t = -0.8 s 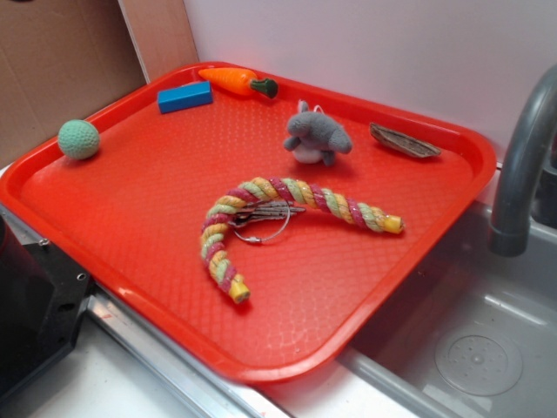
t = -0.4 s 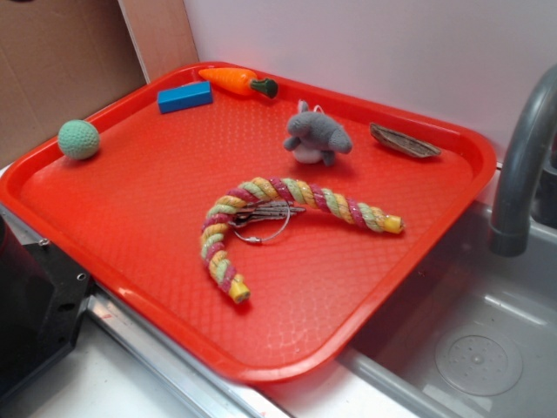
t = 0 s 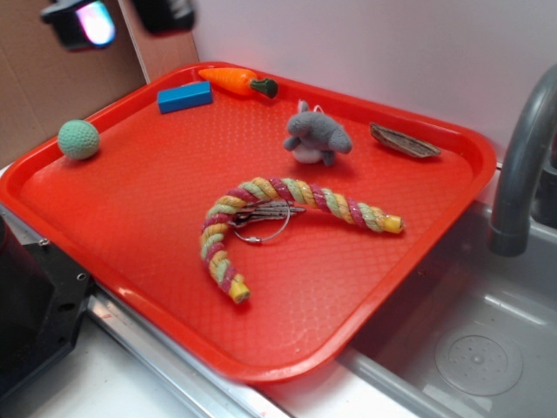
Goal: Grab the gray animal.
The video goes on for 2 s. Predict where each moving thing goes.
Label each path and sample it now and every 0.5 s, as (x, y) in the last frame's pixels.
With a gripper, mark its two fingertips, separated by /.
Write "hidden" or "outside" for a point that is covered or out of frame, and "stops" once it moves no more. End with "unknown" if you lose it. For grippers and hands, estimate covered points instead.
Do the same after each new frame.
gray plush animal: (316, 136) (316, 136) (316, 136) (309, 135) (280, 137)
robot's right gripper: (118, 54)/(183, 38) (153, 51)/(223, 26) (261, 117)/(324, 104) (310, 138)/(371, 130) (278, 164)/(325, 166)

